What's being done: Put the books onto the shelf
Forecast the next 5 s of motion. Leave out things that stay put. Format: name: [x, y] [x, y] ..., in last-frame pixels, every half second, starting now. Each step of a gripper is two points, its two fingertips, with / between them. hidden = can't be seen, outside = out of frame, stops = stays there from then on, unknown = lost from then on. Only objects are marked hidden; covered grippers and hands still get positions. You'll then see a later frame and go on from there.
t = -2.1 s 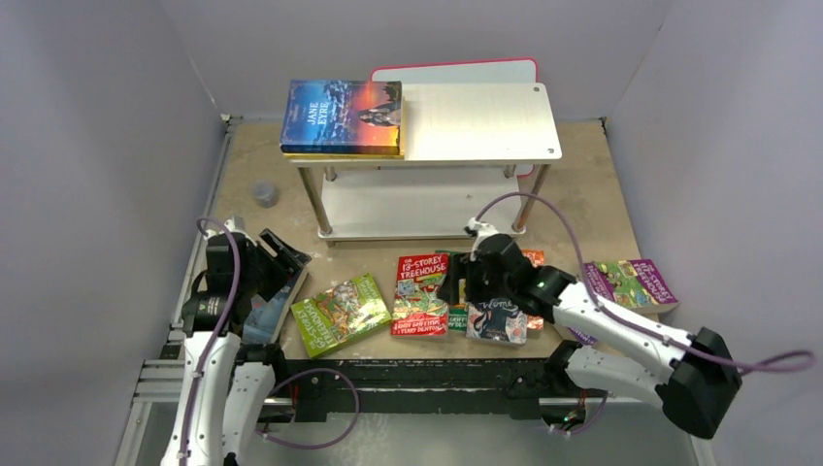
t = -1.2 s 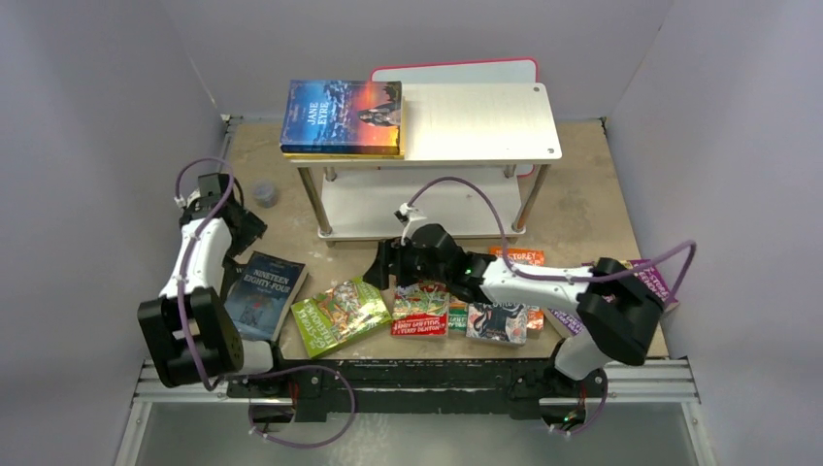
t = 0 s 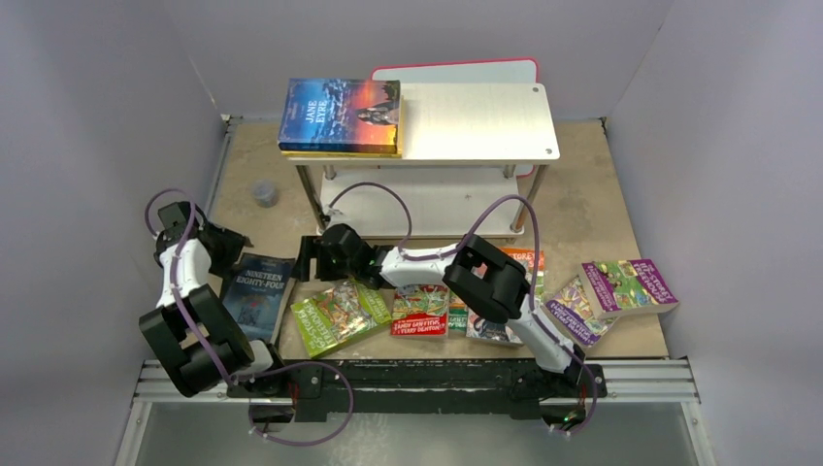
dark blue Nineteen Eighty-Four book: [257, 299] [257, 299] [257, 299] [257, 299] [258, 299] [262, 300] [282, 294] [303, 287] [323, 275] [343, 263] [364, 257]
lime green Treehouse book: [341, 315] [341, 315] [341, 315] [341, 315] [341, 315] [341, 315] [354, 315] [376, 312] [386, 309] stops
robot's left gripper: [242, 265]/[250, 246] [233, 280]/[243, 261] [234, 277]/[243, 260] [236, 274]/[244, 256] [240, 268]/[247, 250] [243, 266]/[249, 249] [229, 257]/[238, 237] [223, 242]/[235, 222] [227, 218]/[248, 203] [233, 213]/[257, 202] [279, 218]/[302, 218]
robot's right gripper: [292, 275]/[318, 272] [289, 276]/[313, 274] [295, 279]/[317, 275] [281, 274]/[304, 271] [281, 277]/[298, 275] [294, 278]/[295, 278] [314, 275]/[316, 275] [327, 259]/[329, 258] [322, 250]/[324, 248] [335, 235]/[337, 233] [385, 224]/[387, 221]

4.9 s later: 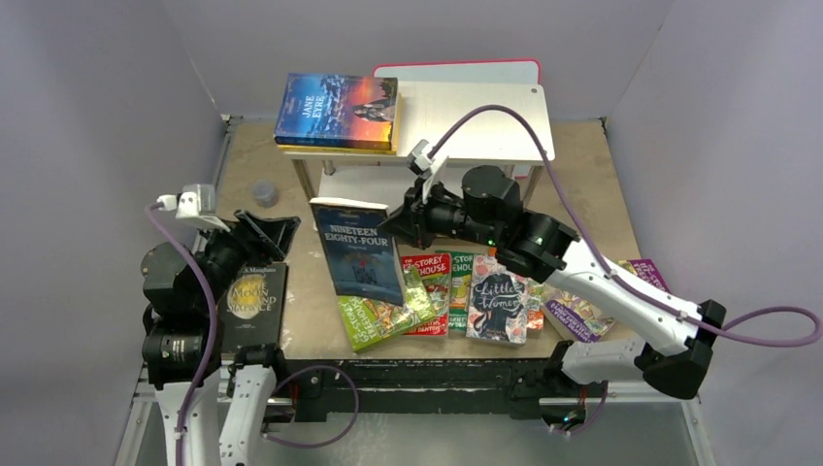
dark blue Nineteen Eighty-Four book: [360, 252] [387, 286] [386, 304] [384, 306] [378, 304] [376, 302] [373, 295] [367, 250] [355, 182] [347, 129] [347, 118]
robot's left gripper: [272, 217]/[296, 216] [317, 227]/[337, 234] [347, 248]/[358, 267] [354, 251]/[361, 274] [354, 260]/[360, 286] [355, 267]/[358, 288] [351, 279]/[352, 286] [342, 230]/[345, 235] [305, 174]/[308, 177] [290, 126]/[290, 128] [289, 116]/[289, 117]
robot's right gripper: [380, 223]/[382, 221] [401, 256]/[403, 253] [398, 274]/[398, 271] [397, 278]/[397, 275] [394, 275]/[394, 271] [393, 274]/[393, 271] [391, 268]/[391, 264] [402, 257]/[412, 216] [427, 223]/[450, 190] [399, 193]/[415, 175] [408, 158]/[412, 154]

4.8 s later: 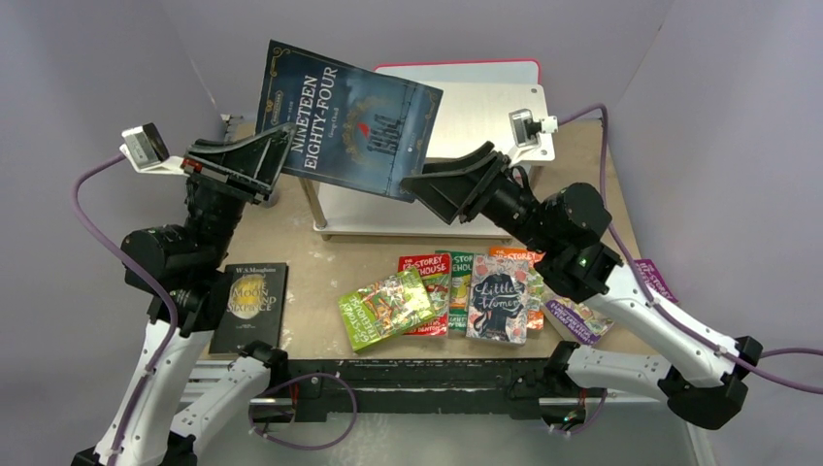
dark blue Nineteen Eighty-Four book: [347, 120] [346, 113] [351, 106] [362, 84] [350, 81] [342, 86] [342, 91] [343, 98] stops
robot's left gripper: [289, 119]/[289, 120] [292, 114]/[292, 114] [266, 103]/[280, 92] [261, 99]/[290, 85] [252, 81]/[276, 64] [272, 101]/[289, 87] [277, 103]/[289, 94] [270, 111]/[285, 102] [275, 114]/[287, 109] [277, 115]/[284, 112] [273, 121]/[282, 118]
robot's right gripper: [403, 176]/[410, 166] [404, 142]/[404, 143] [406, 125]/[406, 125] [405, 90]/[405, 92] [390, 91]/[391, 93] [386, 93]/[387, 95] [383, 97]/[385, 102] [397, 97]/[410, 105] [401, 107]/[406, 108] [396, 104]/[398, 104] [394, 104]/[397, 104]

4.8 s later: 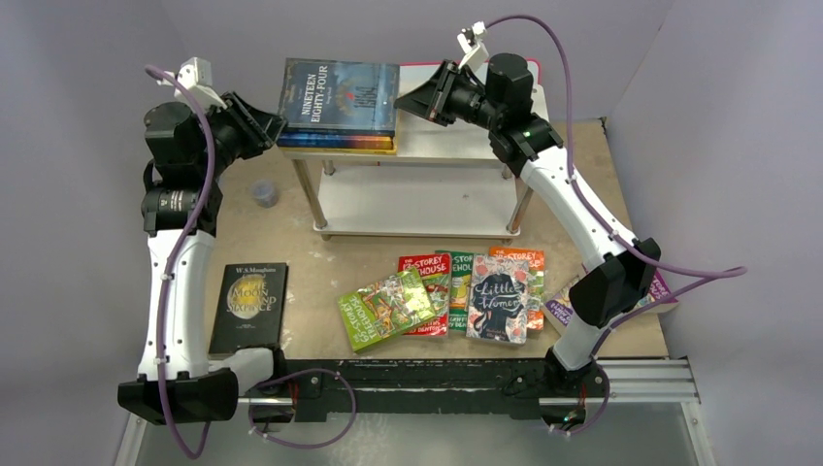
red 13-Storey Treehouse book: [423, 296] [423, 296] [423, 296] [423, 296] [423, 296] [423, 296] [422, 296] [421, 295] [435, 285] [444, 278] [446, 280]
robot's left gripper: [275, 120]/[283, 117] [272, 125]/[278, 123] [261, 123]/[271, 119] [248, 137]/[266, 130] [261, 222]/[283, 212] [293, 267]/[309, 253] [318, 287]/[334, 273] [322, 283]/[337, 269] [344, 262]/[357, 251] [392, 266]/[402, 261] [416, 261]/[423, 262]
robot's right gripper: [395, 103]/[398, 104] [393, 104]/[395, 105] [392, 104]/[395, 105] [420, 129]/[429, 130] [451, 235]/[466, 234] [437, 286]/[460, 286] [435, 281]/[461, 283] [437, 278]/[438, 278] [453, 263]/[454, 264] [465, 258]/[466, 258] [463, 259]/[464, 258]

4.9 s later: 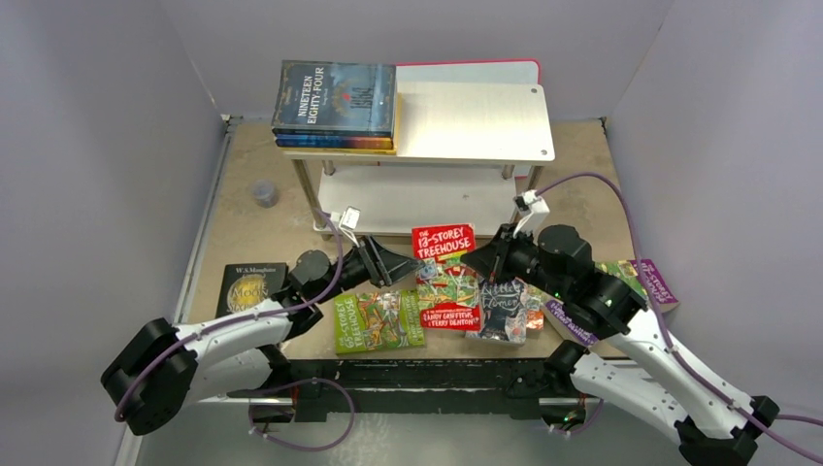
red 13-Storey Treehouse book: [446, 277] [441, 299] [437, 317] [436, 314] [416, 282] [388, 223] [390, 199] [391, 195] [395, 168] [423, 99] [454, 91]
robot's left gripper: [416, 260]/[423, 261] [416, 260]/[421, 265] [419, 279]/[421, 283] [424, 289]/[425, 299] [404, 272]/[405, 277] [347, 204]/[349, 210] [352, 183]/[352, 188] [349, 184]/[350, 188] [257, 180]/[274, 182] [273, 204]/[298, 202] [313, 220]/[341, 219]
robot's right gripper: [465, 255]/[466, 255] [451, 279]/[451, 279] [444, 290]/[445, 290] [442, 291]/[443, 290] [434, 279]/[437, 255] [454, 226]/[475, 194] [440, 212]/[445, 195] [445, 203]/[445, 202] [437, 185]/[438, 184] [456, 110]/[459, 108] [498, 96]/[501, 96]

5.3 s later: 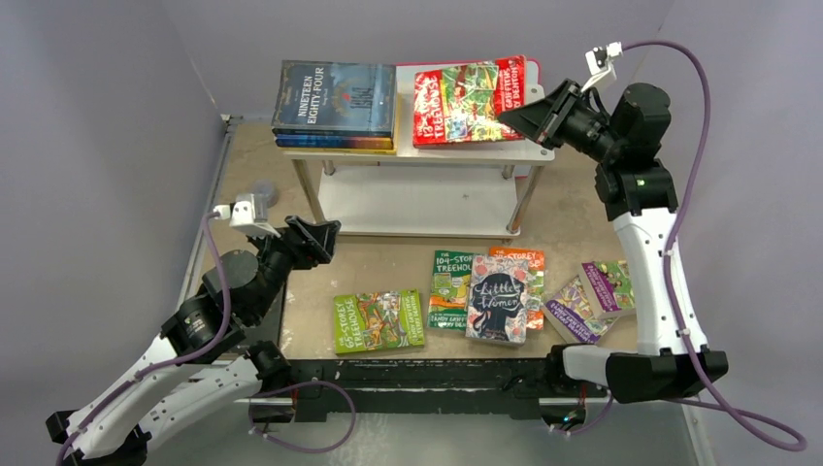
red 13-Storey Treehouse book: [469, 102] [465, 115] [465, 123] [463, 127] [458, 127] stops
robot's left gripper: [310, 223]/[338, 221] [319, 226]/[348, 224] [324, 226]/[353, 225] [366, 183]/[391, 193] [374, 182]/[400, 190] [365, 198]/[390, 205] [363, 209]/[388, 215] [365, 240]/[389, 243] [371, 255]/[397, 255] [390, 258]/[411, 256] [375, 259]/[399, 251]
robot's right gripper: [503, 114]/[505, 115] [493, 123]/[499, 127] [501, 113]/[519, 122] [509, 123]/[529, 129] [506, 132]/[519, 135] [496, 137]/[505, 140] [497, 133]/[508, 136] [518, 140]/[538, 143] [545, 220]/[574, 236] [509, 272]/[535, 292] [513, 260]/[538, 275]

